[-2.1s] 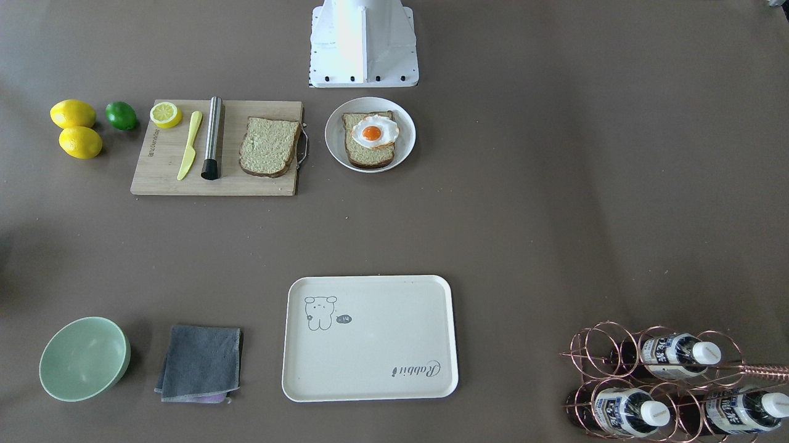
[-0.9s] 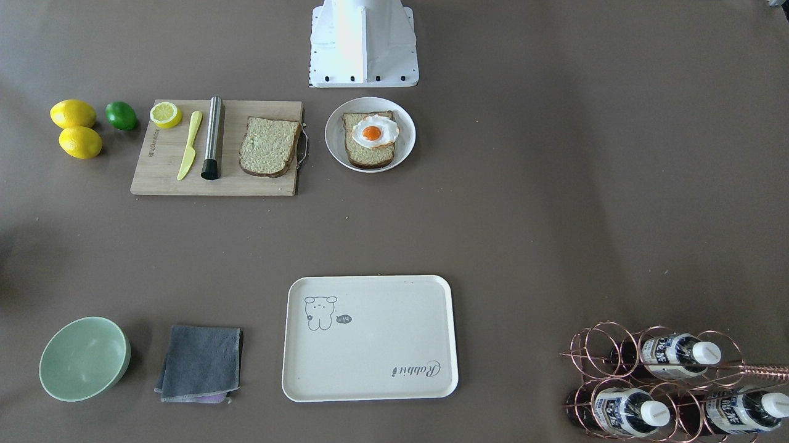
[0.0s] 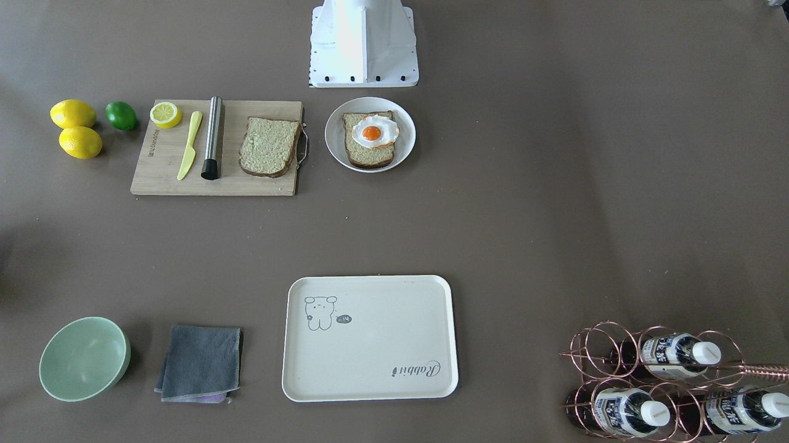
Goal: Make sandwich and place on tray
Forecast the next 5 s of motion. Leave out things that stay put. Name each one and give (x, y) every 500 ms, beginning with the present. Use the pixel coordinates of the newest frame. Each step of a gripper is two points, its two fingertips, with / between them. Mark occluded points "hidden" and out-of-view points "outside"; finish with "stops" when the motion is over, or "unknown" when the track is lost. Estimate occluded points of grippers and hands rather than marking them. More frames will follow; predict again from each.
robot's left gripper: outside outside outside outside outside (767, 219)/(721, 208) (715, 210)/(673, 202) (681, 209)/(639, 201) (679, 214)/(637, 206) stops
robot's right gripper: outside outside outside outside outside (144, 178)/(97, 193) (242, 143)/(201, 151) (257, 134)/(220, 138) (259, 130)/(227, 132) (263, 126)/(236, 127) (263, 124)/(239, 125)

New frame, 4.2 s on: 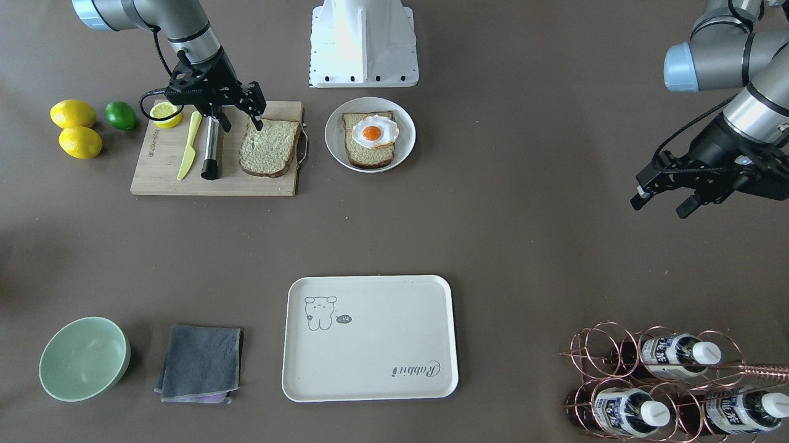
plain bread slice: (269, 146) (269, 146) (269, 146) (269, 146) (269, 146) (269, 146) (277, 141) (291, 134) (319, 133) (348, 132) (371, 131)
robot's right gripper: (261, 128)/(230, 130) (264, 124)/(239, 126) (262, 124)/(239, 125) (262, 125)/(244, 126) (260, 124)/(249, 125) (262, 123)/(251, 124) (256, 122)/(254, 122) (279, 103)/(277, 103) (343, 101)/(341, 101) (355, 108)/(353, 108) (349, 109)/(347, 110)

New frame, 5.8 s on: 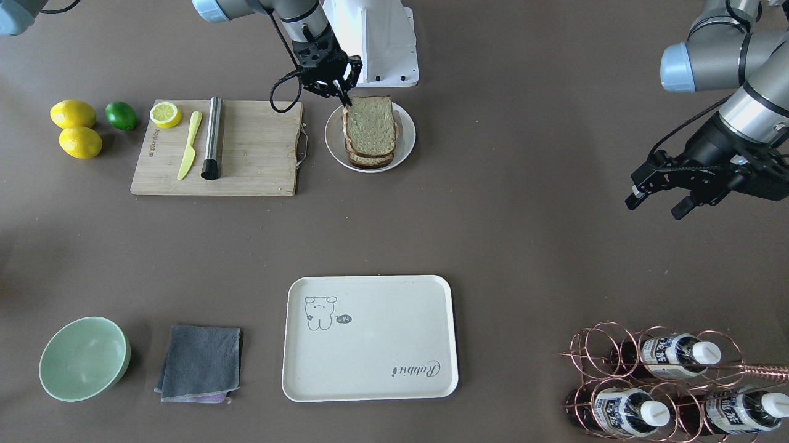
robot's left gripper: (673, 216)/(630, 207) (673, 216)/(630, 207) (671, 217)/(628, 207) (639, 214)/(597, 205) (567, 199)/(528, 193) (504, 172)/(467, 167) (461, 146)/(426, 140) (433, 133)/(407, 127) (425, 135)/(406, 132) (418, 139)/(404, 136) (411, 138)/(410, 138)
robot's right gripper: (349, 104)/(348, 105) (354, 104)/(341, 109) (358, 103)/(321, 118) (303, 147)/(258, 160) (156, 193)/(98, 207) outside outside outside stops

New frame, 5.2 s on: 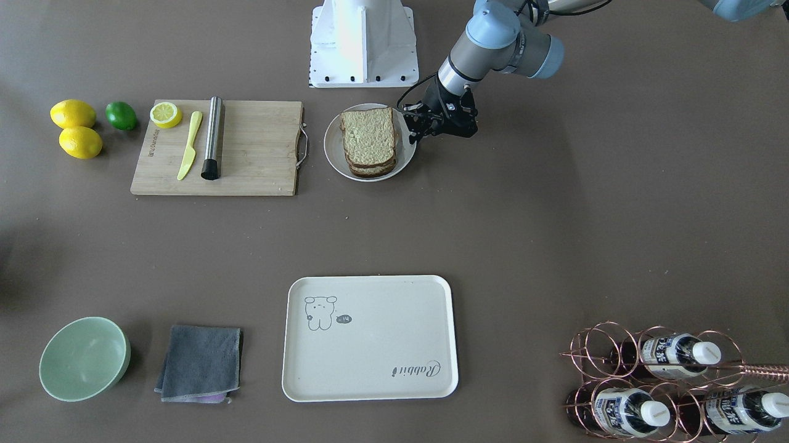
plain bread slice: (369, 138) (371, 188) (374, 239) (376, 304) (374, 328) (369, 334) (365, 338) stops
white round plate: (370, 143) (373, 193) (376, 243) (380, 307) (378, 330) (373, 334) stops
bread slice with fried egg: (370, 146) (373, 197) (376, 247) (379, 311) (376, 333) (372, 337) stops
robot's left gripper: (413, 142)/(412, 142) (424, 159)/(423, 159) (430, 226)/(429, 226) (439, 302)/(438, 302) (429, 328)/(428, 328) (430, 329)/(419, 328) (463, 317)/(421, 313) (513, 274)/(473, 265) (611, 229)/(573, 219) (728, 206)/(686, 194) outside

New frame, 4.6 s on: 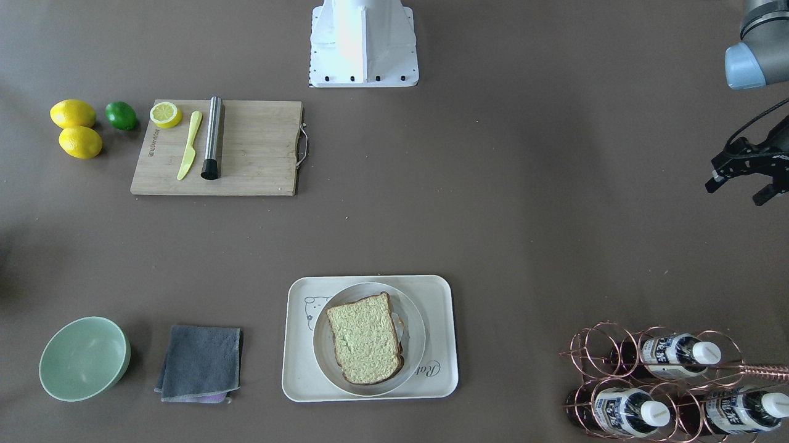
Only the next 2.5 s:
robot's left gripper: (756, 201)/(712, 189) outside outside outside outside outside

